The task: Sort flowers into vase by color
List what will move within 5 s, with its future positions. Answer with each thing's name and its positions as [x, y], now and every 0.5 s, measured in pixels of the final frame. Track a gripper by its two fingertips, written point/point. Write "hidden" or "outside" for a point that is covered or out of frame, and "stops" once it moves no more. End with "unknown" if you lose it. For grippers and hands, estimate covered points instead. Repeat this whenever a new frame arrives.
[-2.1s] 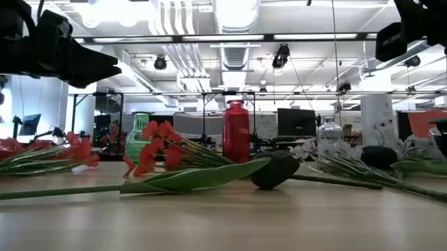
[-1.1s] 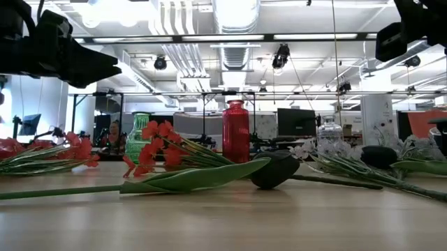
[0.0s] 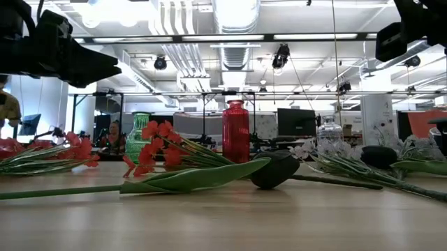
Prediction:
robot's left gripper: [120, 70]/[117, 63] [120, 60]/[114, 34] [121, 67]/[118, 43] [124, 60]/[120, 35] [128, 60]/[123, 33] [134, 51]/[127, 21] [143, 52]/[140, 28] [155, 52]/[154, 36] [153, 47]/[153, 32] [144, 53]/[141, 40] [129, 61]/[125, 51]
robot's right gripper: outside/[395, 5] [379, 1]/[373, 8] [369, 10]/[364, 16] [368, 12]/[364, 18] [368, 14]/[363, 20] [368, 15]/[363, 21] [355, 30]/[352, 36] [332, 26]/[331, 30] [312, 38]/[314, 42] [297, 37]/[300, 41] [287, 51]/[291, 55]

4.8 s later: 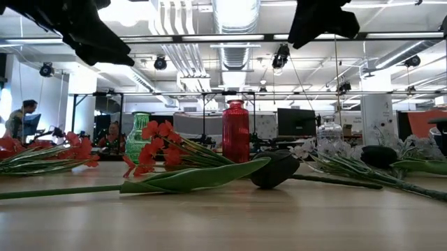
white flower bunch: [353, 166] [353, 166] [353, 166] [353, 166] [353, 166] [353, 166] [353, 166] [332, 164] [322, 151] [309, 116] [266, 89]
robot's left gripper: [132, 63]/[129, 53] [128, 57]/[124, 48] [133, 52]/[132, 47] [133, 52]/[132, 48] [133, 52]/[132, 48] [133, 52]/[133, 47] [134, 52]/[133, 47] [134, 52]/[133, 47] [137, 52]/[136, 47] [138, 51]/[138, 46] [137, 56]/[138, 45]
robot's right gripper: [291, 45]/[295, 48] [290, 73]/[294, 76] [303, 92]/[319, 97] [333, 118]/[356, 120] [333, 146]/[359, 146] [338, 170]/[369, 166] [342, 180]/[365, 176] [344, 179]/[349, 179] [340, 168]/[341, 168] [320, 122]/[321, 122] [271, 100]/[272, 100]

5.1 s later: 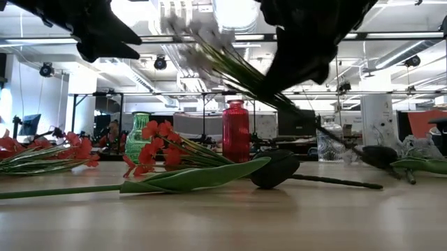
white flower bunch: [256, 84] [247, 77] [247, 53] [265, 47] [262, 17] [252, 9] [245, 3] [233, 12] [213, 10] [203, 6] [204, 7]
robot's left gripper: [139, 55]/[141, 43] [153, 41]/[156, 25] [179, 14]/outside outside outside outside outside outside outside outside [221, 4]/[221, 4]
robot's right gripper: [259, 95]/[259, 95] [246, 86]/[246, 86] [245, 64]/[245, 64] [256, 46]/[256, 47] [250, 1]/[250, 2] outside outside [248, 9]/[249, 22] [273, 19]/[269, 36] [293, 45]/[280, 58] [298, 48]/[283, 62]

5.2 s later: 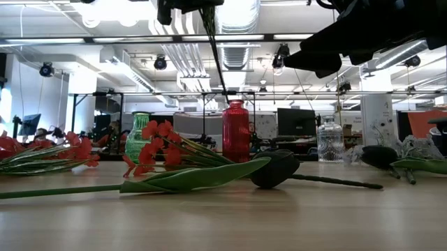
white flower bunch: [205, 7] [211, 2] [208, 1] [219, 2] [229, 3] [231, 7] [233, 11] [234, 13] [235, 15] [235, 19] [235, 22]
robot's left gripper: outside outside outside outside outside [248, 0]/[248, 0] [249, 6]/[249, 6] [252, 11]/[252, 11] [252, 13]/[252, 12] [252, 18]/[252, 18] [252, 20]/[252, 20]
robot's right gripper: [298, 48]/[283, 63] [298, 48]/[284, 63] [299, 54]/[286, 71] [292, 46]/[285, 64] [291, 47]/[285, 65] stops

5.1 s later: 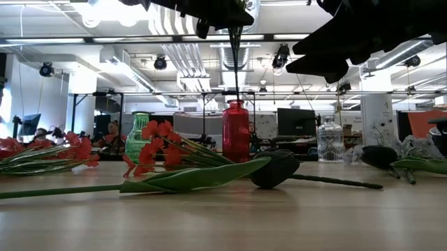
white flower bunch: [235, 23] [235, 27] [235, 31] [234, 34] [233, 37] [233, 40] [233, 41] [235, 46] [237, 53] stops
robot's left gripper: [251, 21]/[251, 21] [251, 26]/[251, 26] [250, 31]/[250, 31] [249, 33]/[249, 33] [248, 37]/[248, 37] [247, 38]/[247, 38] [247, 39]/[247, 39] [248, 43]/[248, 43] [252, 52]/[252, 51] stops

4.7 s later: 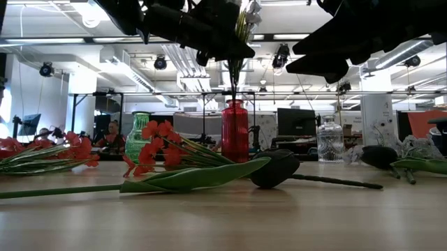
white flower bunch: [238, 55] [238, 55] [238, 55] [237, 56] [237, 57] [237, 57] [240, 66] [240, 69] stops
robot's left gripper: [253, 54]/[253, 54] [253, 54]/[253, 54] [253, 54]/[253, 54] [252, 55]/[252, 55] [252, 56]/[252, 56] [252, 56]/[252, 56] [255, 66]/[255, 66] [255, 66]/[255, 66] [255, 72]/[257, 72] [254, 72]/[259, 70] [251, 75]/[260, 71]

